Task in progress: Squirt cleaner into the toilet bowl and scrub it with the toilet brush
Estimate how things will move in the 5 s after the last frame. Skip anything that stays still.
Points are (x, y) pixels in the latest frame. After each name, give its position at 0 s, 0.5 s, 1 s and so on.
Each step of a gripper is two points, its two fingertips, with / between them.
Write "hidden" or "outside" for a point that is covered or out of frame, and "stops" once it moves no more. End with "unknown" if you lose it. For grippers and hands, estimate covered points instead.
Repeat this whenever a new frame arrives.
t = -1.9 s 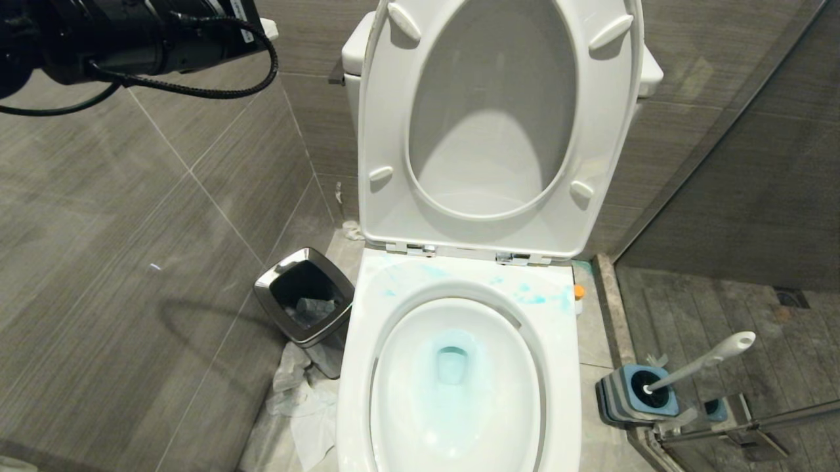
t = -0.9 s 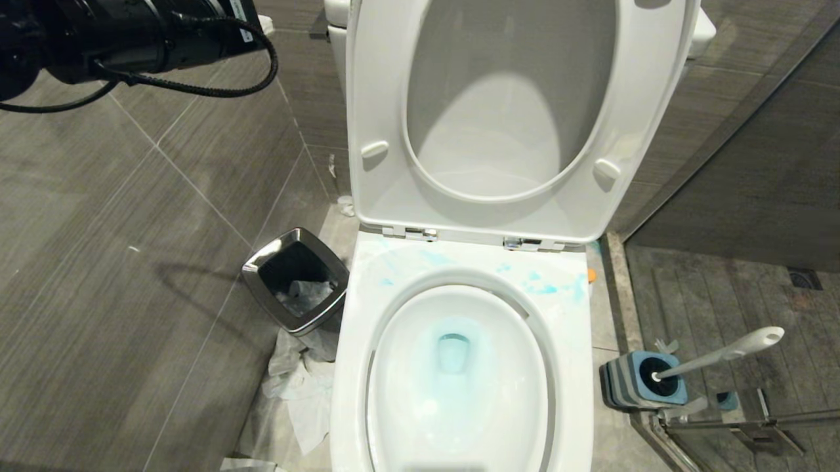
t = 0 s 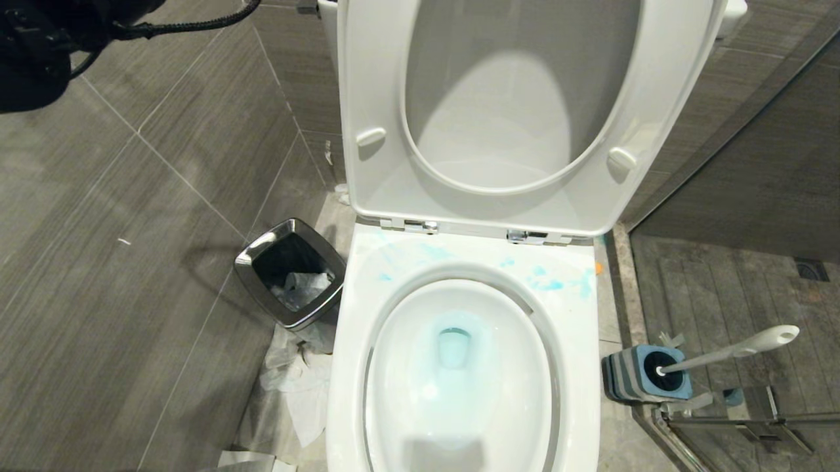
robot's left gripper: outside outside outside outside (365, 44)/(367, 44) (368, 52)/(370, 52) (316, 19)/(318, 19) outside outside outside outside

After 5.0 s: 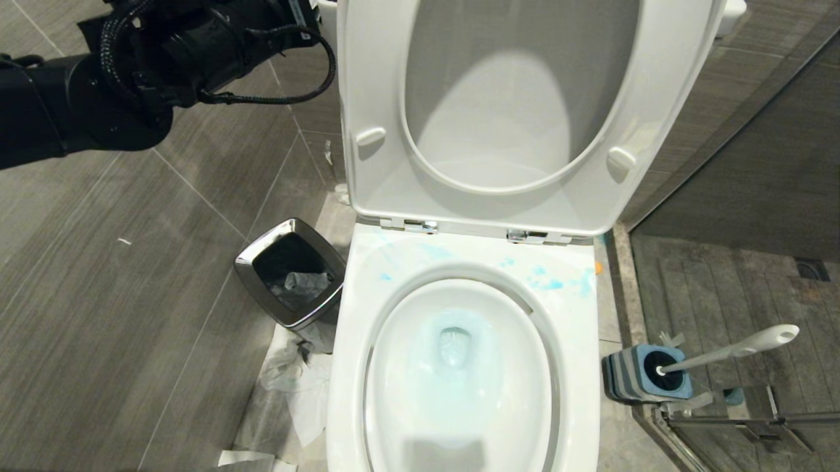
robot's left gripper: outside (366, 31)/(367, 31) (369, 32)/(370, 32) (363, 23)/(365, 23) outside outside outside outside outside outside outside

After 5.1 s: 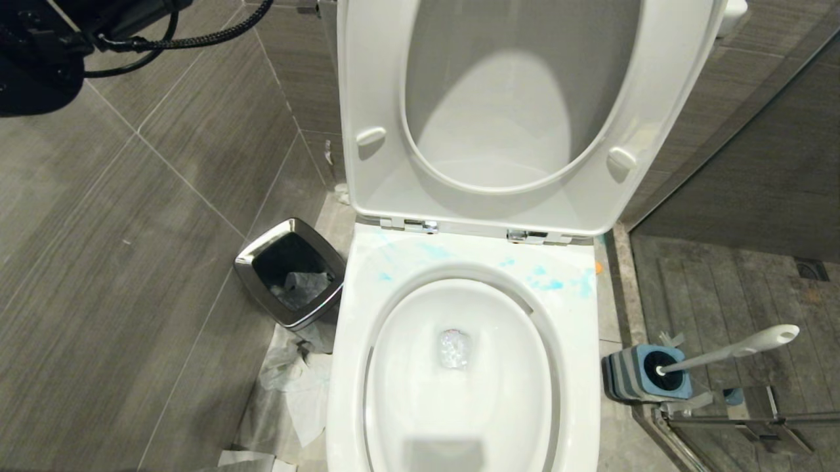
white toilet lid: (522, 60) (522, 60) (529, 58) (541, 59) (558, 63) (563, 107) (549, 150) (531, 193) (512, 236) (512, 251) (510, 264)
white toilet seat: (522, 64) (522, 64) (529, 63) (541, 66) (558, 73) (563, 130) (547, 192) (526, 255) (504, 317) (502, 338) (500, 356)
chrome flush lever: (308, 10) (308, 10) (308, 10) hidden hidden (308, 10) (317, 32) (329, 59) (340, 85) stops
robot's left gripper: outside outside outside outside (387, 7)/(386, 5) (344, 95)/(342, 95) (295, 231)/(294, 233) (273, 250)/(271, 252) (232, 285)/(229, 287) (227, 290)/(224, 292) (196, 176)/(194, 176)

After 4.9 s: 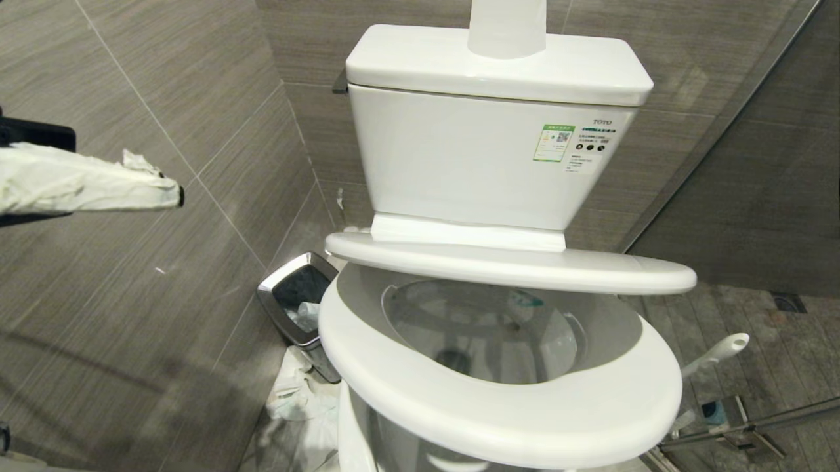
white toilet lid: (511, 262) (509, 278) (508, 295) (505, 324) (499, 347) (494, 364) (489, 364) (484, 366) (476, 373) (470, 378) (466, 379)
white toilet seat: (500, 354) (497, 368) (495, 378) (492, 389) (488, 397) (484, 401) (476, 392) (469, 385) stops
chrome flush lever: (340, 85) (340, 85) hidden (340, 85) (340, 85) (341, 89) (347, 106) (352, 121) stops
robot's left gripper: (202, 193)/(200, 193) (268, 135)/(267, 133) (429, 81)/(431, 82) (429, 249)/(431, 250) (434, 316)/(435, 317) (419, 332)/(421, 334) (419, 343)/(420, 344) (423, 346)/(424, 347) (424, 373)/(425, 374) (427, 386)/(429, 386) (428, 373)/(430, 373)

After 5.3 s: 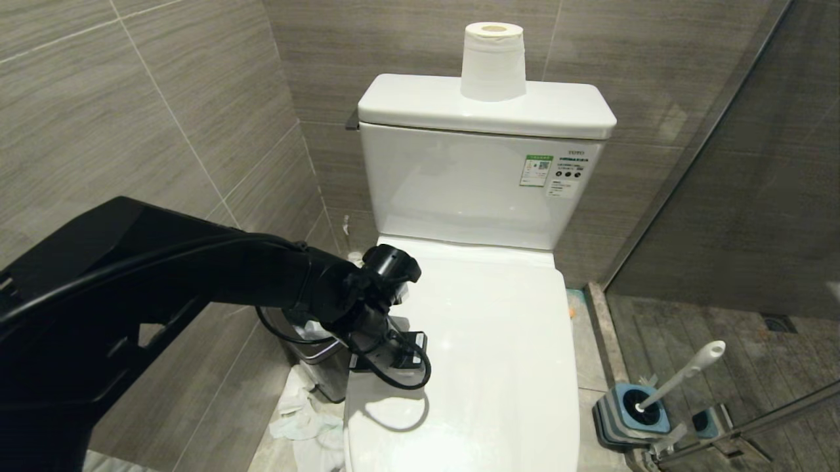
robot's left gripper: (426, 374)/(427, 374) (427, 351)/(429, 351) (380, 372)/(382, 372) (233, 381)/(233, 382) (93, 268)/(94, 270) outside outside outside outside outside outside

